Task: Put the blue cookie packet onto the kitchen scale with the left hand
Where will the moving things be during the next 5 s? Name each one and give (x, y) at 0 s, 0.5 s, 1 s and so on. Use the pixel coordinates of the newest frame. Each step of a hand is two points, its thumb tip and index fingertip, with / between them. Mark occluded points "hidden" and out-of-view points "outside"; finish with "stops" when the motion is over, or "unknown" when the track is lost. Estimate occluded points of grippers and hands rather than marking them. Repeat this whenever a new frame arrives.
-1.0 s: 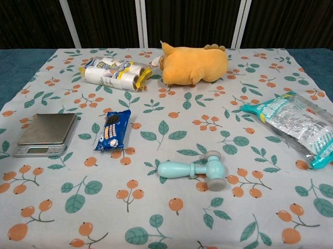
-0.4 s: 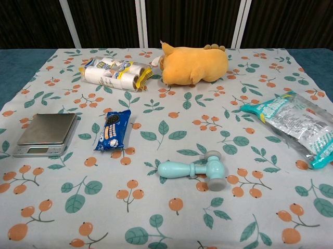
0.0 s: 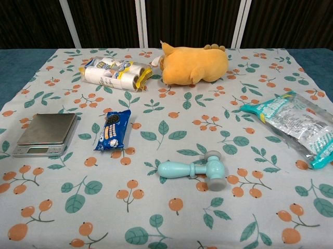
blue Oreo cookie packet: (113, 130) (113, 130) (113, 130) (113, 130) (113, 130) (113, 130) (113, 131) (107, 124) (80, 96) (10, 95) (16, 105)
silver robot hand with orange fingertips: outside outside (24, 101)/(83, 54) (64, 120)/(112, 85) (89, 133)/(134, 104) (98, 142)/(141, 117) (101, 144)/(139, 123) (103, 136)/(133, 120) (81, 112)/(108, 92) (14, 107)/(36, 86) (23, 115)/(39, 94)

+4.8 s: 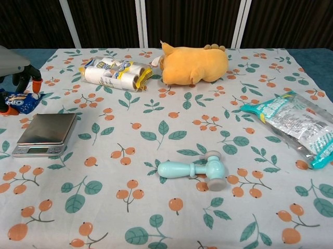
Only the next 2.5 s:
blue Oreo cookie packet: (12, 102) (21, 108) (30, 116) (36, 120) stops
silver robot hand with orange fingertips: (18, 113)/(36, 92) (29, 118)/(43, 96) (37, 125)/(50, 104) (35, 131)/(54, 104) (37, 108)/(61, 73) (23, 72)/(46, 1)

